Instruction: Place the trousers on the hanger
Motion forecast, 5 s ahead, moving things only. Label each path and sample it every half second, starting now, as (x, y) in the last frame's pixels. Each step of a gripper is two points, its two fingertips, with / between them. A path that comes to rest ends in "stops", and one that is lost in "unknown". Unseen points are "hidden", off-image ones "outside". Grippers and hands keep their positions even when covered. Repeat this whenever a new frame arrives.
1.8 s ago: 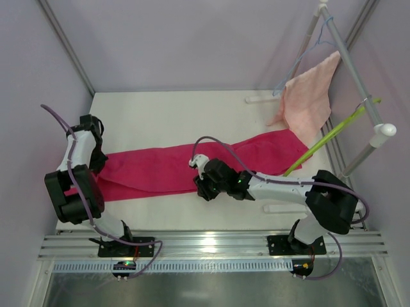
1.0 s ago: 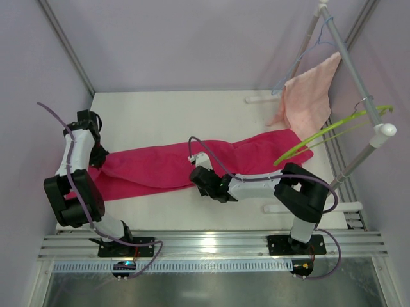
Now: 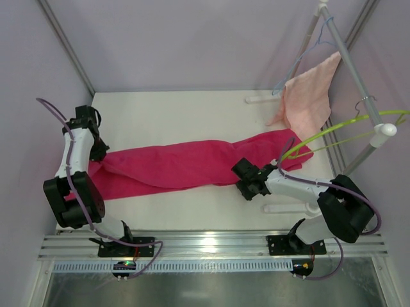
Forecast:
pink trousers: (191, 164) (191, 164) (191, 164) (192, 164) (196, 166) (201, 168) (205, 169) (205, 169) (205, 170) (203, 170) (201, 170)
green hanger: (347, 128) (340, 126) (343, 128) (343, 128) (341, 128) (343, 128) (344, 128) (345, 127) (343, 124) (340, 121) (337, 121)
robot's left gripper: (100, 161)/(100, 161) (100, 160)/(100, 160) (100, 160)/(100, 160) (98, 162)/(98, 162) (100, 171)/(100, 171) (94, 174)/(104, 166) (104, 182)/(113, 174) (110, 182)/(110, 181) (102, 180)/(102, 180) (97, 182)/(97, 181) (91, 184)/(91, 184)
robot's right gripper: (239, 188)/(243, 194) (241, 180)/(245, 186) (240, 179)/(243, 184) (250, 179)/(250, 179) (255, 178)/(255, 178) (267, 181)/(267, 181) (268, 181)/(268, 181) (268, 181)/(268, 181) (268, 180)/(268, 180) (268, 178)/(268, 178) (264, 176)/(264, 176)

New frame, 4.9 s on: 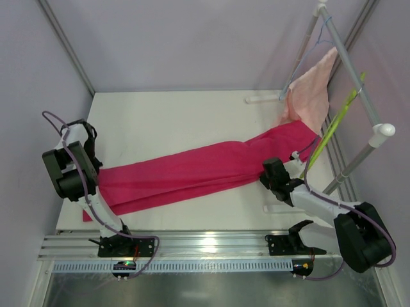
pink trousers: (201, 170) (200, 172) (199, 174) (199, 175) (199, 175) (201, 165) (202, 155) stops
green hanger: (337, 121) (338, 123) (338, 125) (335, 125) (326, 121) (329, 117) (334, 114) (342, 111) stops
robot's left gripper: (92, 185)/(92, 185) (89, 186)/(89, 186) (83, 190)/(83, 190) (91, 195)/(91, 195) (90, 203)/(98, 199) (104, 191)/(105, 191) (98, 148)/(105, 142) (97, 162)/(105, 154) (100, 170)/(107, 162) (91, 160)/(100, 151) (95, 171)/(103, 161)
robot's right gripper: (264, 176)/(264, 176) (265, 177)/(265, 177) (272, 176)/(272, 176) (267, 172)/(272, 175) (226, 171)/(234, 170) (211, 170)/(219, 168) (199, 149)/(207, 148) (182, 158)/(187, 152) (188, 172)/(190, 165) (188, 168)/(188, 168) (190, 163)/(190, 163)

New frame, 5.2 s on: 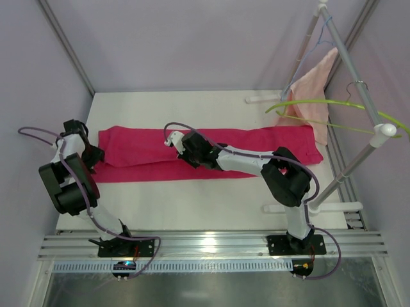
pink trousers: (204, 153) (204, 153) (204, 153) (204, 153) (204, 154) (204, 155) (205, 156) (206, 158) (205, 159) (206, 162) (206, 162)
green hanger: (340, 112) (336, 112) (335, 113) (335, 115) (336, 118) (335, 118) (338, 118) (338, 120) (338, 120) (333, 120) (334, 119)
robot's left gripper: (95, 173)/(102, 162) (93, 172)/(99, 162) (95, 169)/(99, 162) (99, 168)/(100, 167) (96, 165)/(96, 164) (93, 166)/(93, 166) (95, 173)/(95, 173) (100, 191)/(100, 191) (89, 180)/(89, 180) (94, 195)/(94, 195) (83, 188)/(91, 179)
robot's right gripper: (189, 159)/(189, 159) (193, 156)/(193, 156) (194, 155)/(194, 155) (194, 155)/(194, 155) (194, 155)/(194, 155) (195, 156)/(195, 156) (198, 151)/(198, 151) (202, 172)/(202, 172) (200, 173)/(200, 173) (201, 183)/(201, 183) (199, 189)/(203, 184)

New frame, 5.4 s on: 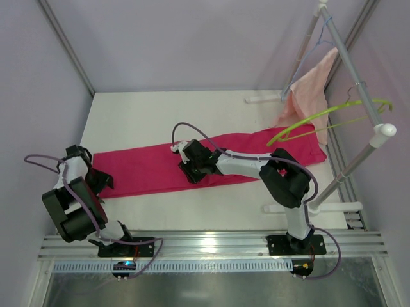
pink trousers: (206, 162) (205, 162) (201, 159) (195, 155) (193, 153) stops
green hanger: (334, 118) (335, 116) (336, 114) (338, 115) (338, 112) (341, 115) stops
robot's left gripper: (103, 202)/(111, 189) (109, 199)/(114, 190) (103, 178)/(103, 178) (96, 165)/(97, 165) (97, 158)/(97, 158) (97, 156)/(97, 156) (97, 157)/(97, 156) (95, 158)/(97, 155) (95, 149)/(101, 143) (125, 143)/(133, 137) (148, 161)/(156, 155)
robot's right gripper: (189, 181)/(193, 177) (196, 172)/(200, 168) (214, 161)/(222, 160) (229, 168)/(237, 164) (227, 178)/(232, 172) (234, 174)/(234, 174) (246, 174)/(246, 174) (248, 179)/(251, 177) (248, 150)/(254, 147) (249, 167)/(256, 165) (251, 159)/(259, 160)

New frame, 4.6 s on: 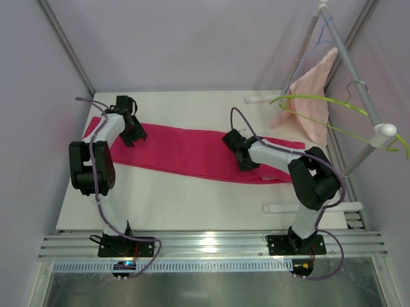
pink trousers: (192, 153) (192, 153) (191, 153) (191, 153) (191, 153) (191, 154) (183, 154) stops
green hanger: (342, 114) (344, 116) (346, 117) (347, 118) (343, 116) (336, 113) (343, 115) (347, 120) (352, 130) (359, 145) (338, 127)
robot's left gripper: (135, 146)/(143, 140) (148, 161)/(156, 155) (148, 161)/(156, 155) (148, 161)/(156, 155) (148, 161)/(155, 155) (147, 161)/(154, 155) (138, 161)/(145, 154) stops
robot's right gripper: (247, 169)/(254, 167) (261, 150)/(268, 153) (284, 164)/(288, 172) (288, 176)/(292, 187) (290, 172)/(291, 175) (279, 148)/(286, 153) (267, 156)/(275, 160) (274, 170)/(282, 179) (279, 177)/(287, 188) (282, 180)/(282, 180) (293, 168)/(293, 168)

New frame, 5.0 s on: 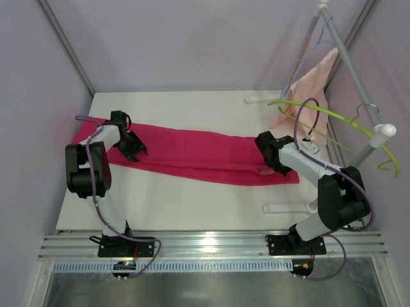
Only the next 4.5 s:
pink trousers: (184, 154) (184, 154) (183, 155) (184, 155) (186, 155) (186, 155) (186, 155) (188, 156) (197, 157) (209, 160)
green hanger: (338, 127) (351, 136) (342, 132) (351, 137) (345, 133) (346, 133) (347, 134) (350, 133) stops
robot's left gripper: (139, 161)/(146, 155) (140, 161)/(149, 154) (144, 163)/(155, 154) (113, 157)/(122, 144) (92, 167)/(99, 152) (85, 169)/(90, 155) (89, 169)/(93, 159) (92, 163)/(93, 163) (101, 148)/(101, 148) (152, 160)/(152, 160)
robot's right gripper: (293, 168)/(293, 168) (295, 170)/(300, 177) (243, 160)/(249, 161) (252, 172)/(259, 174) (227, 163)/(234, 164) (223, 159)/(230, 159) (222, 156)/(229, 155) (221, 154)/(227, 153) (222, 154)/(229, 153) (214, 146)/(223, 145)

